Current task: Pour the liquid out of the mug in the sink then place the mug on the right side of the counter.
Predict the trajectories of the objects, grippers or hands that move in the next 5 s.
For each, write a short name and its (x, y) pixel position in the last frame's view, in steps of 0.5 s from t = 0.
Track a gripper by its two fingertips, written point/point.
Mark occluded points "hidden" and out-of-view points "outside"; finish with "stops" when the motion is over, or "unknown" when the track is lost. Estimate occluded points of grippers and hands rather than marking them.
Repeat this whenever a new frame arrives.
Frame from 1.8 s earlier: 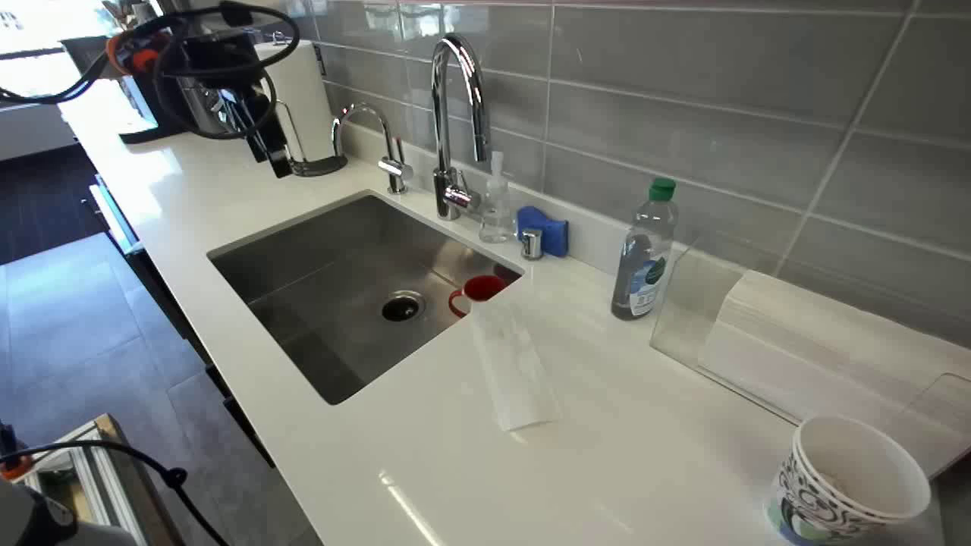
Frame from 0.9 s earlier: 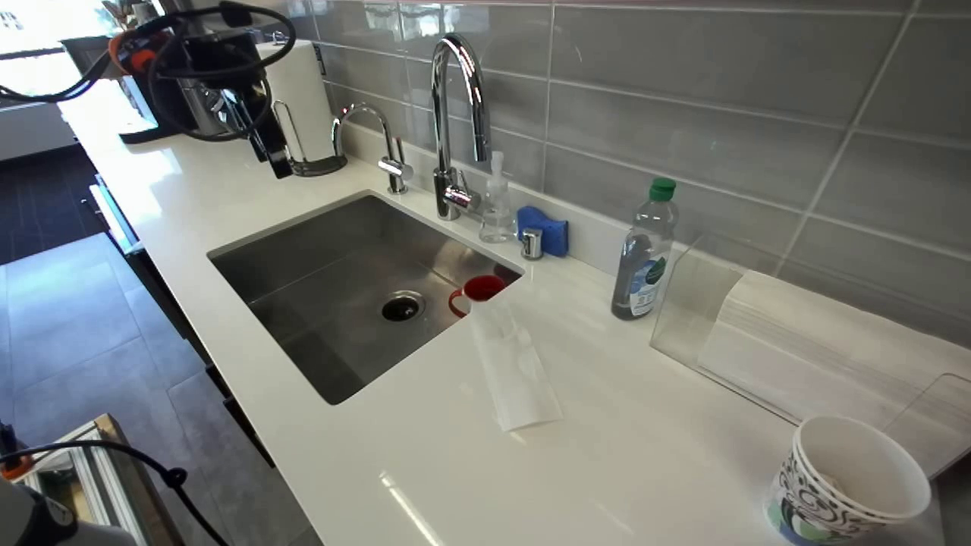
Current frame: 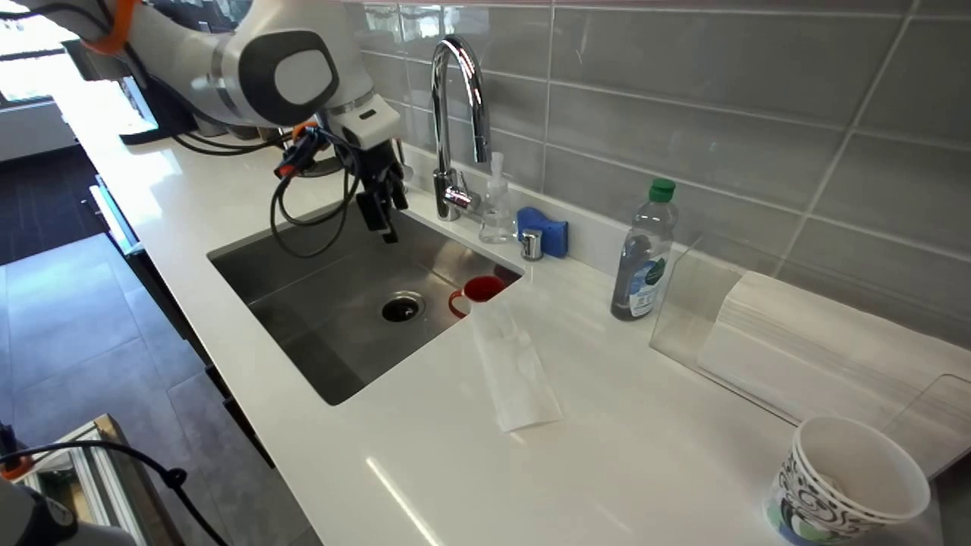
gripper: (394, 239)/(403, 208) (421, 288)/(439, 257) (427, 295)/(443, 264) (426, 301)/(440, 271) (443, 311)/(453, 283) (450, 317)/(459, 290) (453, 315)/(459, 298) (455, 313)/(457, 307) stops

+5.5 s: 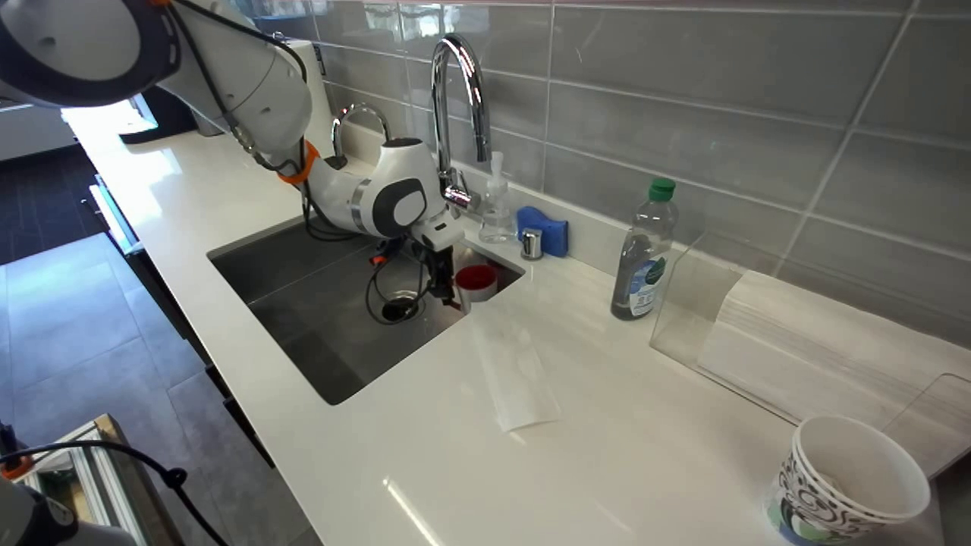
white mug with red interior and handle: (475, 296) (450, 292) (412, 289) (390, 275) (373, 261) (365, 258) (361, 256) (357, 246) (352, 237) (352, 225) (343, 217)
gripper: (448, 303)/(450, 298) (424, 299)/(426, 294) (382, 294)/(383, 289) (354, 271)/(355, 266) (337, 259)/(340, 253) (334, 252)/(336, 245) (331, 246)/(333, 239) (326, 239)/(328, 232) (322, 232)/(324, 224) (325, 216)/(328, 208) (315, 208)/(318, 201)

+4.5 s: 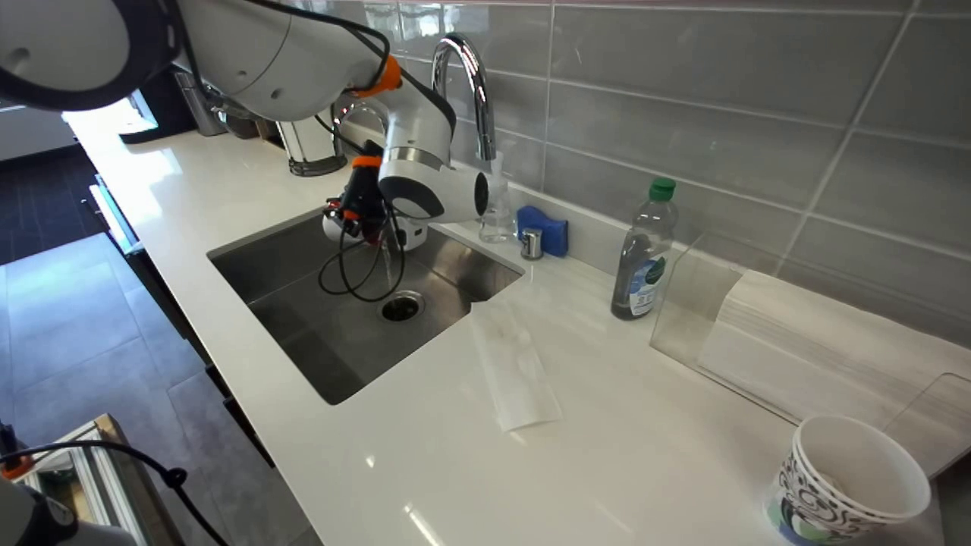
white mug with red interior and handle: (352, 224) (343, 216) (343, 209) (329, 201) (332, 202) (341, 211) (358, 228) (373, 249) (385, 254) (397, 258) (401, 243)
gripper: (325, 215)/(328, 208) (315, 208)/(318, 200) (314, 198)/(317, 191) (299, 190)/(303, 181) (297, 188)/(301, 180) (308, 201)/(311, 193) (330, 227)/(332, 219) (338, 247)/(339, 240) (351, 259)/(352, 252) (367, 266)/(368, 260) (372, 257)/(374, 251)

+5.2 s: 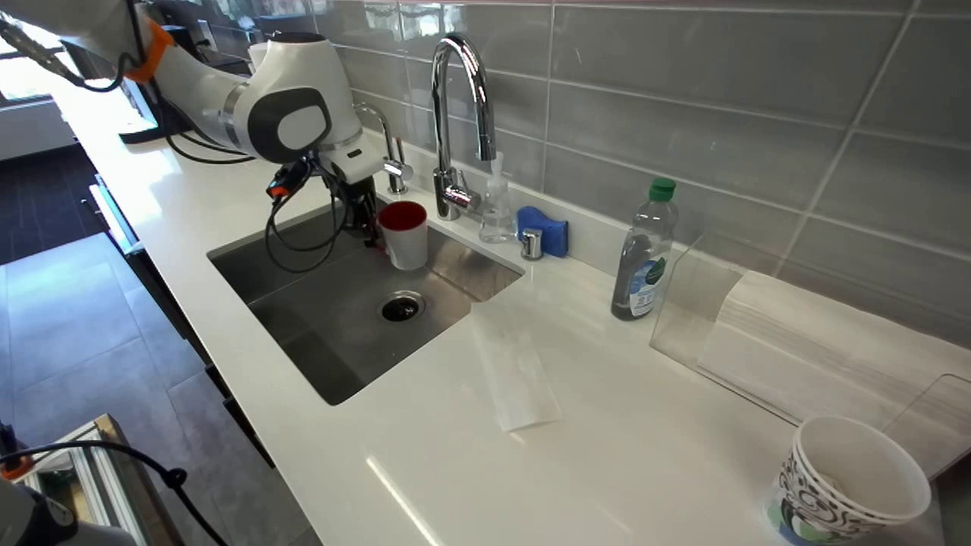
white mug with red interior and handle: (402, 235) (426, 221) (464, 253) (464, 261) (466, 289) (480, 308) (496, 316) (505, 323) stops
gripper: (372, 245)/(374, 239) (394, 229)/(397, 221) (427, 257)/(432, 248) (429, 261)/(434, 252) (427, 293)/(432, 285) (439, 309)/(446, 301) (455, 315)/(462, 306) (464, 321)/(471, 313) (466, 325)/(472, 317) (468, 322)/(473, 314) (461, 323)/(477, 299)

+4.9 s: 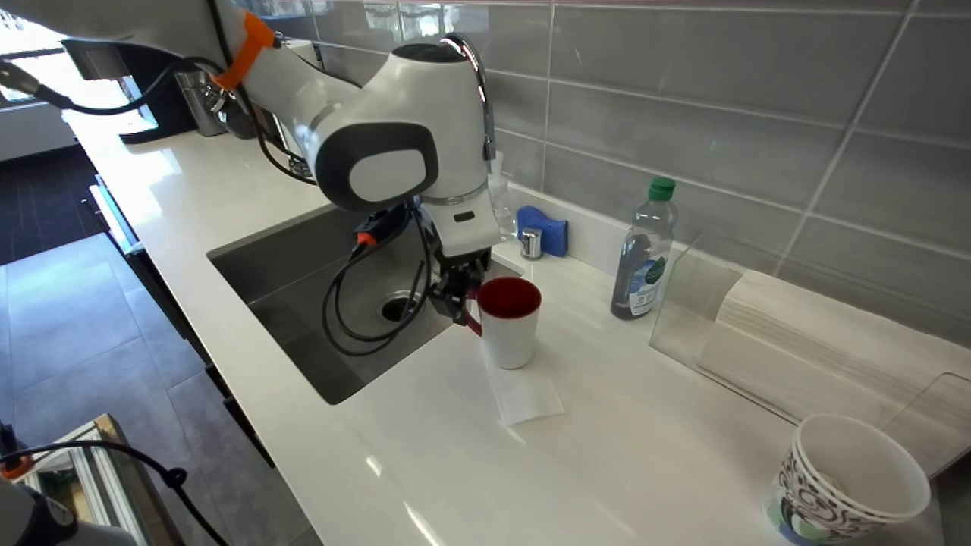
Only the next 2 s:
gripper: (462, 323)/(476, 301) (451, 316)/(474, 277) (405, 278)/(413, 241) (336, 243)/(332, 212) (298, 188)/(274, 167)

